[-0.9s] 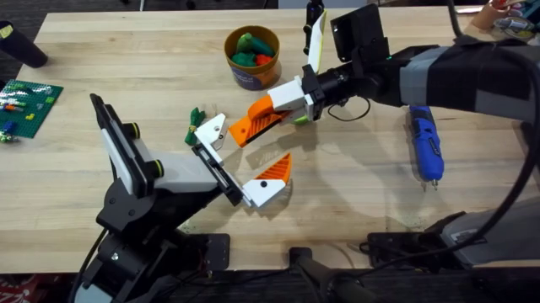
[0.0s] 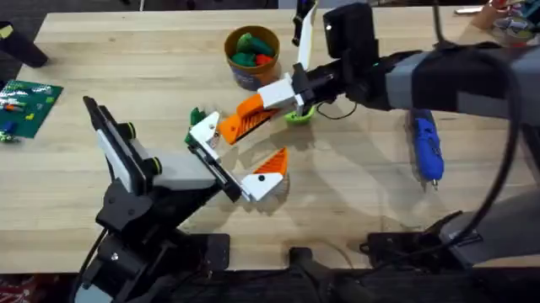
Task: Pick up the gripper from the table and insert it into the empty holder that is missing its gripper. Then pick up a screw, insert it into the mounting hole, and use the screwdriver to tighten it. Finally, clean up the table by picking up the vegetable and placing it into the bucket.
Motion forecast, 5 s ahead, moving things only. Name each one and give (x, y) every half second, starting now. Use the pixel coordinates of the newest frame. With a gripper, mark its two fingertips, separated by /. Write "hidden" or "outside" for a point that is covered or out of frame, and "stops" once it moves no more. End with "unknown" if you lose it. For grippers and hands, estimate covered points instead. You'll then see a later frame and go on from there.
orange gripper finger: (236, 125) (231, 129) stops
left gripper: (219, 118)/(286, 147) (217, 118)/(284, 144) (219, 119)/(286, 146) (242, 115)/(285, 144) (249, 114)/(285, 144) (254, 118)/(289, 151) stops
right gripper: (238, 116)/(242, 131) (231, 120)/(236, 135) (224, 119)/(229, 133) (219, 117)/(227, 134) (218, 115)/(232, 135) (236, 98)/(247, 120) (239, 102)/(248, 121) (237, 113)/(245, 126) (235, 125)/(242, 132) (232, 123)/(240, 131) (230, 122)/(238, 130)

